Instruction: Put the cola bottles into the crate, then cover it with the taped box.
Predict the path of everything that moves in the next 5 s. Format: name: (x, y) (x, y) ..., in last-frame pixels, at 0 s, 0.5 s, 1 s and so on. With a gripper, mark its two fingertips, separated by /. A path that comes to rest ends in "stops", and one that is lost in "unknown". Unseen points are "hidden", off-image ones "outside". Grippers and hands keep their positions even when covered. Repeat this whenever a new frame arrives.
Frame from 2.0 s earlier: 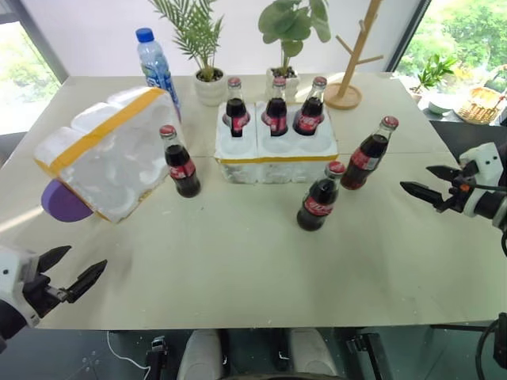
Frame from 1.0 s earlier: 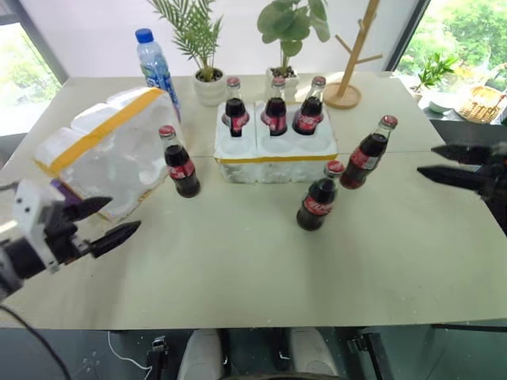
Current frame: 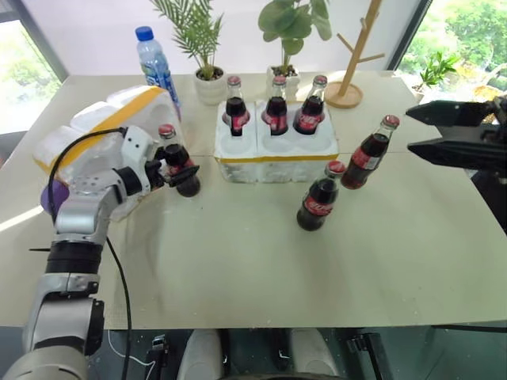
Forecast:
glass cola bottle: (181, 163) (174, 167) (223, 93) (242, 120) (238, 126) stops
glass cola bottle: (320, 198) (320, 198) (320, 198) (320, 198) (320, 198) (320, 198) (319, 191) (308, 149) (282, 104) (277, 122) (278, 123)
left gripper: (174, 149)/(200, 166) (179, 157)/(195, 173) (236, 89)/(248, 99) (248, 118)/(262, 135) (215, 101)/(222, 132) (221, 145)/(223, 182) (222, 153)/(226, 190) (213, 140)/(220, 176) (208, 130)/(218, 166) (208, 128)/(220, 163) (225, 122)/(235, 157)
right gripper: (406, 112)/(407, 146) (397, 111)/(394, 146) (387, 121)/(379, 154) (384, 134)/(372, 163) (395, 183)/(378, 209) (356, 197)/(338, 219) (323, 186)/(306, 207) (301, 148)/(285, 166) (276, 105)/(263, 120) (279, 124)/(265, 138) (327, 138)/(305, 148)

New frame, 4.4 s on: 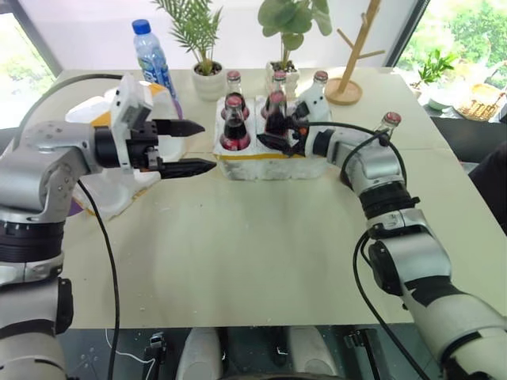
glass cola bottle: (368, 155) (368, 155) (368, 155) (368, 155) (370, 149) (348, 99) (325, 110) (319, 123) stops
left gripper: (205, 129)/(217, 164) (221, 123)/(232, 158) (237, 117)/(246, 153) (250, 114)/(257, 150) (243, 116)/(252, 152) (238, 113)/(247, 149) (229, 112)/(240, 149) (170, 96)/(185, 135) (49, 167)/(74, 203) (29, 190)/(54, 222) (67, 177)/(80, 204)
right gripper: (269, 121)/(257, 136) (317, 135)/(297, 146) (366, 149)/(337, 156) (387, 152)/(354, 157) (371, 142)/(348, 152) (339, 95)/(318, 106) (319, 111)/(301, 124) (341, 105)/(323, 124) (343, 93)/(333, 125) (338, 81)/(334, 118) (336, 94)/(335, 139)

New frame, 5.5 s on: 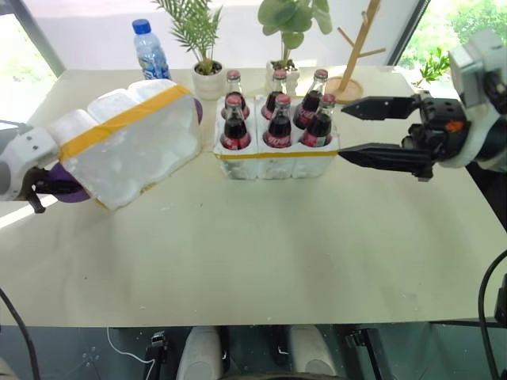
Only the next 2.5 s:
taped foam box with purple handles: (125, 142) (133, 17) (272, 22) (283, 87) (280, 103) (280, 103)
left gripper: (78, 174)/(84, 188) (92, 63)/(98, 75) (177, 22)/(183, 36) (193, 75)/(197, 94) (176, 95)/(182, 134) (116, 108)/(130, 137)
right gripper: (341, 109)/(337, 152) (353, 115)/(345, 152) (355, 120)/(343, 157) (361, 120)/(346, 154) (363, 128)/(348, 159) (370, 131)/(356, 158)

